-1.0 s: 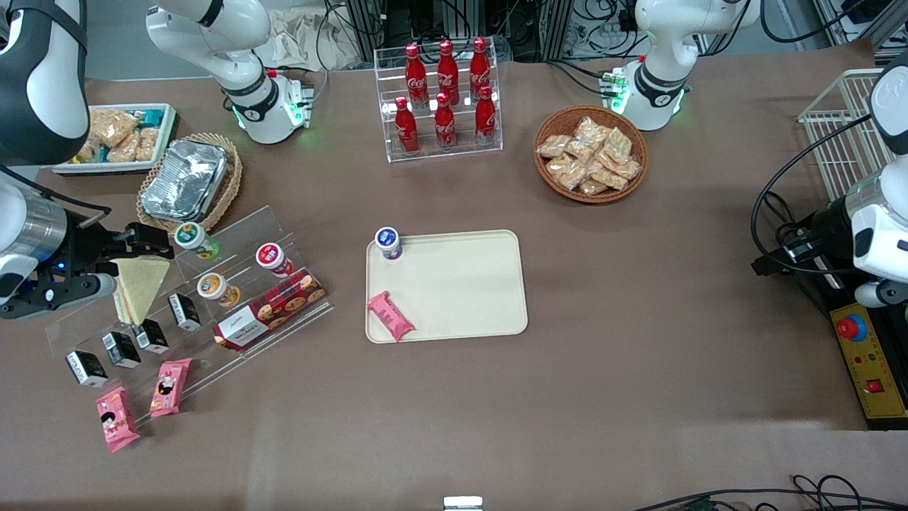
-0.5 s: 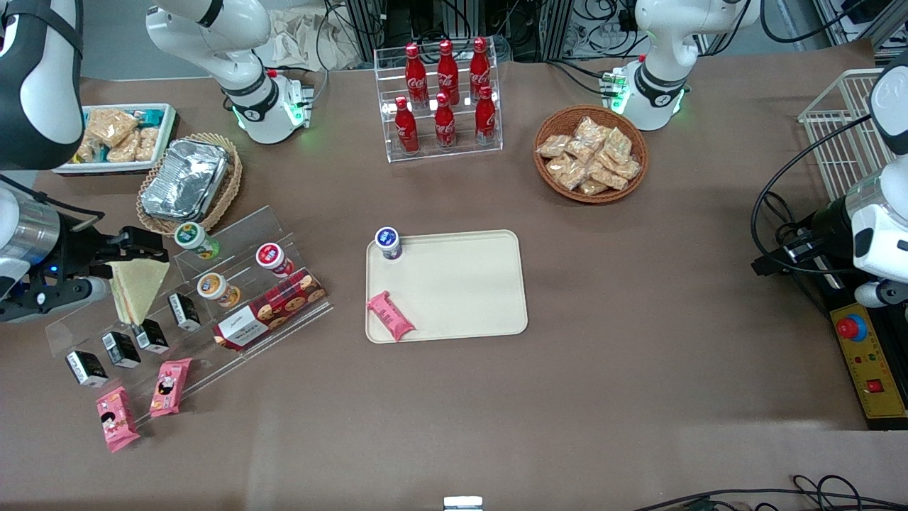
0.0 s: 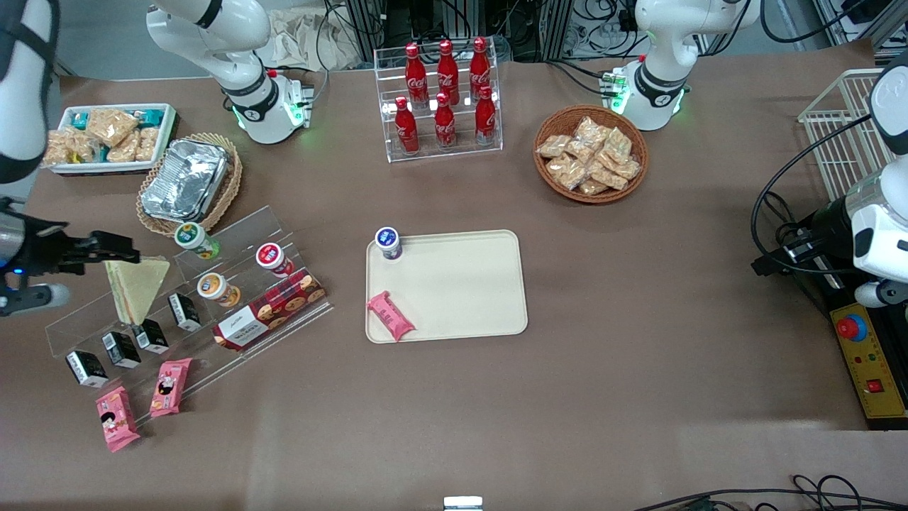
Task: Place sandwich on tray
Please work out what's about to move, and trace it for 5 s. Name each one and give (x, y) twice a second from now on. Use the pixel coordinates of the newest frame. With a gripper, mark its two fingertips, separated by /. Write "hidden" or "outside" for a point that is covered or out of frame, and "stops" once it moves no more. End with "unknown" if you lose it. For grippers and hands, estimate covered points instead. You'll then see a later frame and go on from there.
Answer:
wrapped triangular sandwich: (135, 285) (135, 285) (135, 285) (134, 286) (133, 287) (131, 288) (102, 292) (214, 298) (375, 300) (428, 312) (454, 309)
gripper: (86, 268)/(136, 258) (58, 262)/(107, 260) (78, 260)/(122, 261) (88, 267)/(130, 269) (105, 269)/(142, 270) (115, 273)/(130, 273) (74, 277)/(87, 273) (186, 287)/(198, 278) (342, 290)/(349, 278) (405, 316)/(408, 305) (433, 313)/(436, 303)

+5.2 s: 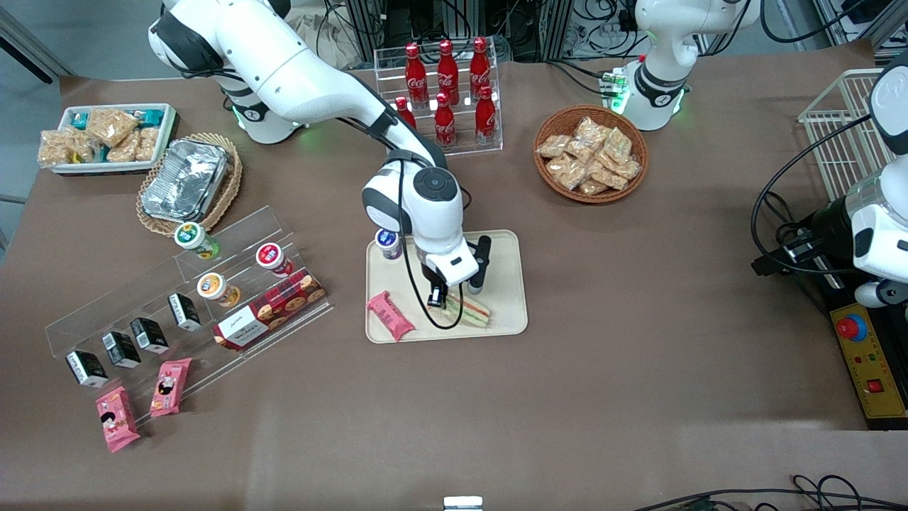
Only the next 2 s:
gripper: (442, 308)/(444, 297) (428, 328)/(439, 300) (357, 328)/(386, 292) (254, 301)/(299, 275) (151, 280)/(204, 266)

